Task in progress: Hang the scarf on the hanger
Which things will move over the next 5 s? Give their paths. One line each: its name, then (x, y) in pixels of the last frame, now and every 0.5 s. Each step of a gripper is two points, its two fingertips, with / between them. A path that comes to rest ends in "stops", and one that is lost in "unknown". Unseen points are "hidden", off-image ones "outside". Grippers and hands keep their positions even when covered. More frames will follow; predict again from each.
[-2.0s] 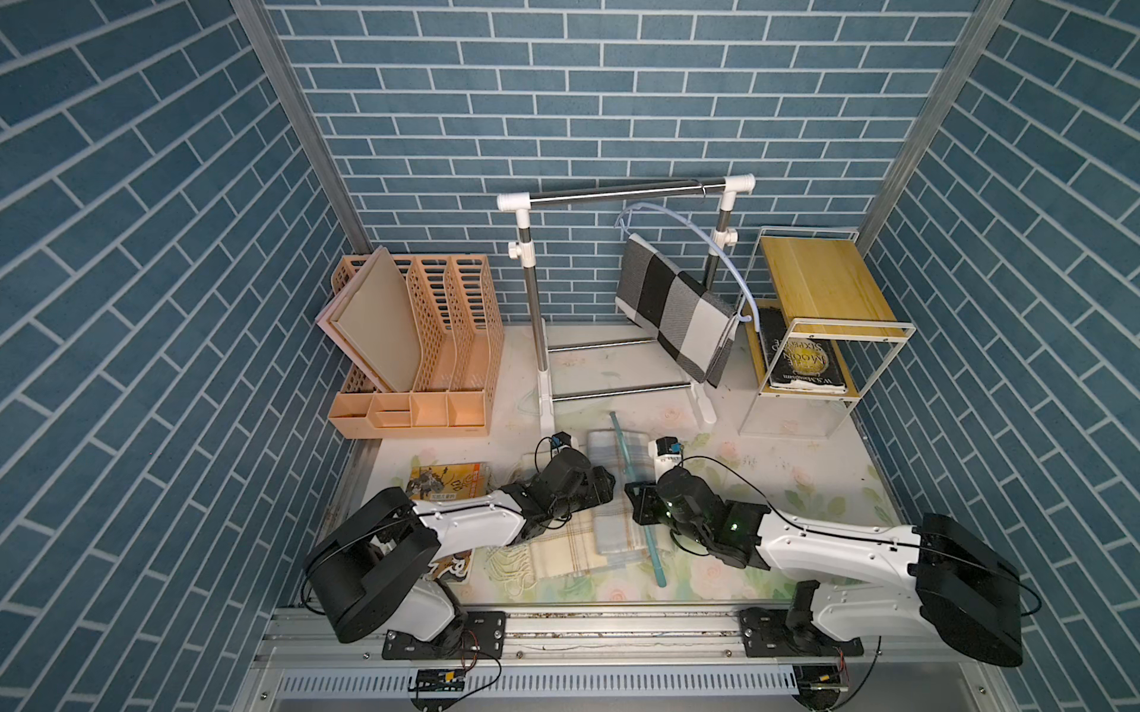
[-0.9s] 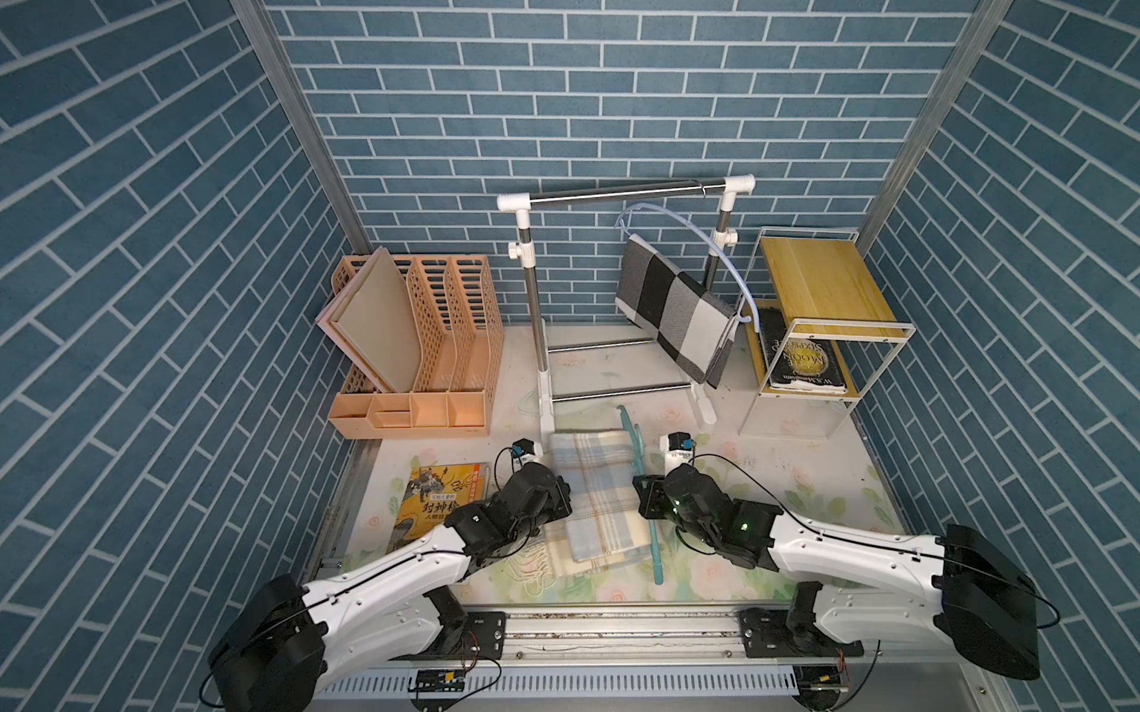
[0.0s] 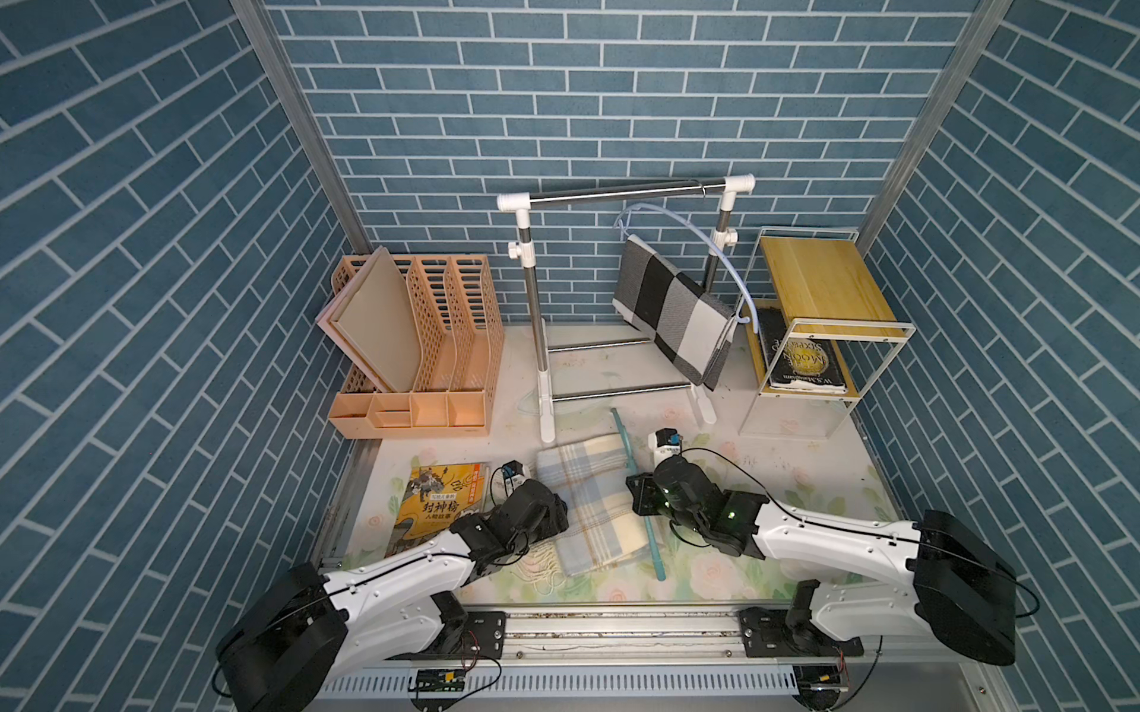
pastel plaid scarf: (590, 504) (593, 497) (607, 468) (618, 426) (611, 355) (610, 320) (612, 303) (601, 297) (603, 296) (614, 305) (622, 310)
teal hanger: (641, 493) (641, 475) (637, 442) (636, 400) (634, 323) (633, 282) (634, 267) (626, 261) (624, 260) (618, 268) (614, 272)
robot's left gripper: (534, 519)/(565, 507) (536, 460)/(576, 447) (541, 418)/(582, 408) (532, 390)/(576, 385) (513, 385)/(558, 374) (504, 390)/(550, 378) (512, 399)/(557, 388) (513, 403)/(559, 392) (518, 405)/(563, 394) (519, 405)/(564, 394) (509, 409)/(553, 397)
robot's right gripper: (628, 480)/(632, 480) (628, 462)/(632, 462) (625, 431)/(629, 430) (625, 399)/(628, 399) (619, 297)/(623, 298) (623, 265)/(626, 267) (621, 249)/(624, 251) (616, 235)/(619, 238) (615, 235)/(618, 238) (602, 241)/(614, 253) (622, 237)/(643, 256)

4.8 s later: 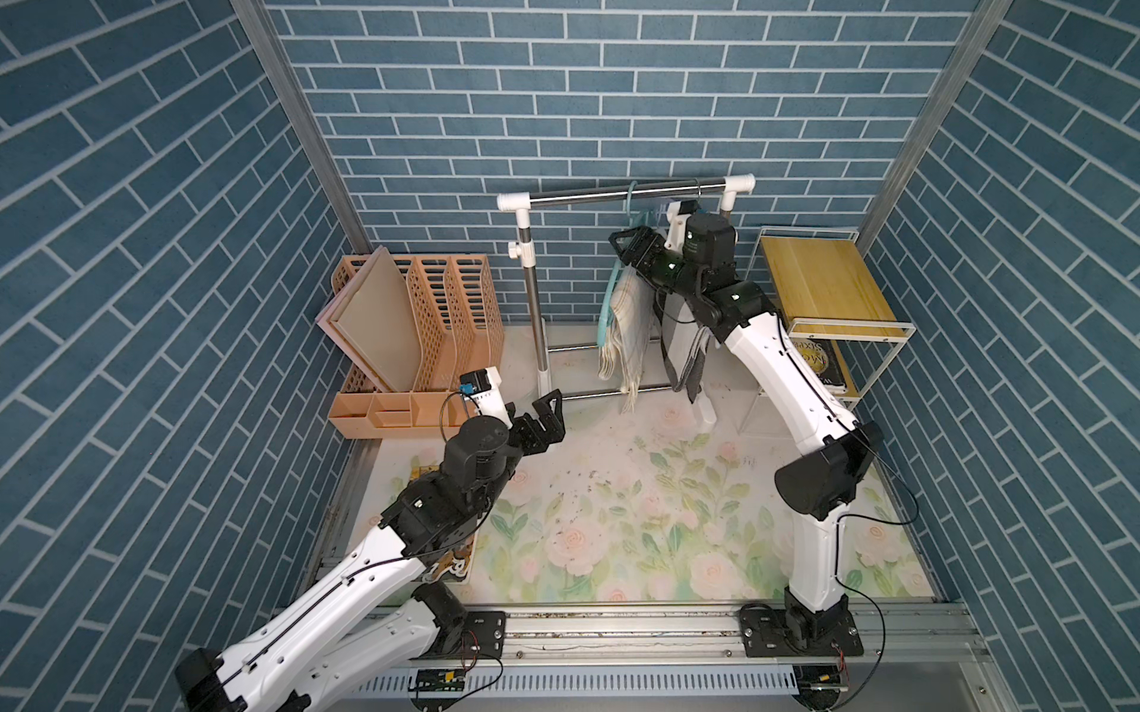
robot's left gripper: (515, 405)/(559, 394) (502, 414)/(546, 402) (463, 436)/(510, 416) (444, 440)/(494, 432) (431, 436)/(478, 429) (423, 424)/(470, 412) (425, 424)/(471, 413) (432, 421)/(479, 414) (431, 420)/(477, 413) (439, 418)/(484, 414) (442, 418)/(487, 416)
robot's right gripper: (609, 237)/(628, 256) (638, 249)/(660, 266) (707, 405)/(742, 404) (730, 426)/(781, 424) (756, 429)/(805, 430) (753, 417)/(800, 418) stops

